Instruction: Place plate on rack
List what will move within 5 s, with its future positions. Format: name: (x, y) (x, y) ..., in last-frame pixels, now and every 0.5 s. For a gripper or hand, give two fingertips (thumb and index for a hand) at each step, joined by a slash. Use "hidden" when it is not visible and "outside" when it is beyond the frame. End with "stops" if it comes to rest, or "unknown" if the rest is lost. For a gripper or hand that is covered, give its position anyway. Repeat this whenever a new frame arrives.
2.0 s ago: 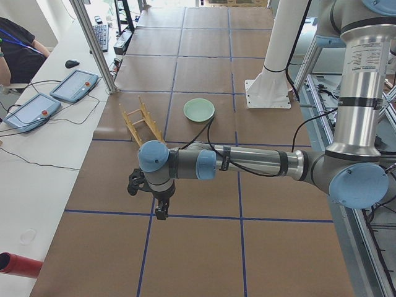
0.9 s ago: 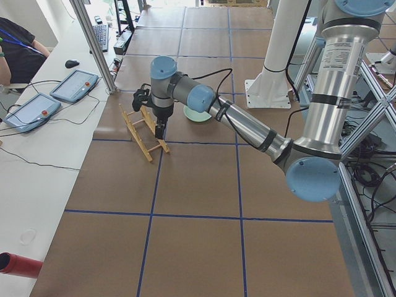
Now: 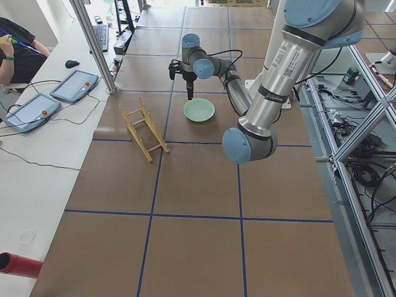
pale green plate: (199, 110) (199, 110) (199, 110) (199, 110) (199, 110) (199, 110) (199, 111) (194, 103) (189, 95) (180, 85) (170, 76)
human hand: (11, 38)/(12, 36) (20, 43)/(23, 43) (29, 48)/(34, 50) (34, 55)/(39, 57) (36, 62)/(40, 65) (36, 65)/(40, 67) stops
robot's left gripper: (189, 100)/(188, 88) (198, 100)/(196, 90) (201, 103)/(200, 93) (201, 104)/(199, 95) (199, 106)/(197, 97) (198, 105)/(198, 99) (198, 102)/(198, 102) (197, 97)/(197, 97) (186, 80)/(186, 80) (164, 51)/(164, 50) (159, 41)/(159, 40)

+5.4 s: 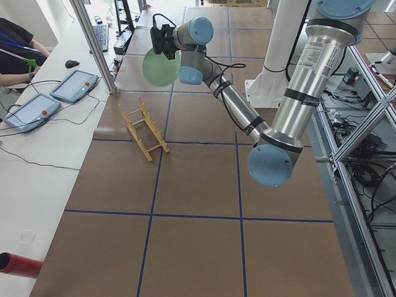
pale green plate: (161, 67) (143, 73) (126, 79) (127, 84) (127, 89) (127, 94) (126, 96) (127, 98) (129, 100) (130, 103) (132, 106)
robot's left gripper: (158, 48)/(158, 47) (143, 56)/(143, 55) (125, 60)/(125, 60) (125, 69)/(125, 69) (127, 74)/(127, 73) (126, 78)/(126, 78) (125, 79)/(125, 79) (125, 81)/(125, 81) (127, 83)/(127, 83) (127, 85)/(127, 83) (130, 93)/(126, 76)

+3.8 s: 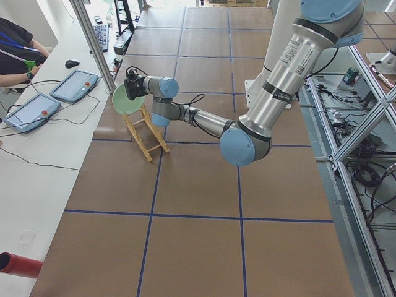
pale green plate: (128, 98) (130, 101) (131, 105) (132, 108) (132, 106) stops
human hand: (38, 66)/(42, 66) (38, 65)/(42, 65) (38, 64)/(42, 64) (38, 62)/(43, 64) (37, 60)/(42, 62) (36, 57)/(41, 60) (36, 56)/(41, 59) (36, 59)/(41, 61) (36, 61)/(41, 63) stops
robot's left gripper: (127, 82)/(127, 82) (127, 84)/(127, 84) (128, 90)/(126, 79) (130, 94)/(126, 76) (129, 95)/(126, 77) (130, 112)/(133, 95) (136, 140)/(142, 124) (137, 162)/(146, 147) (139, 182)/(151, 166) (150, 199)/(159, 180) (162, 216)/(167, 194)

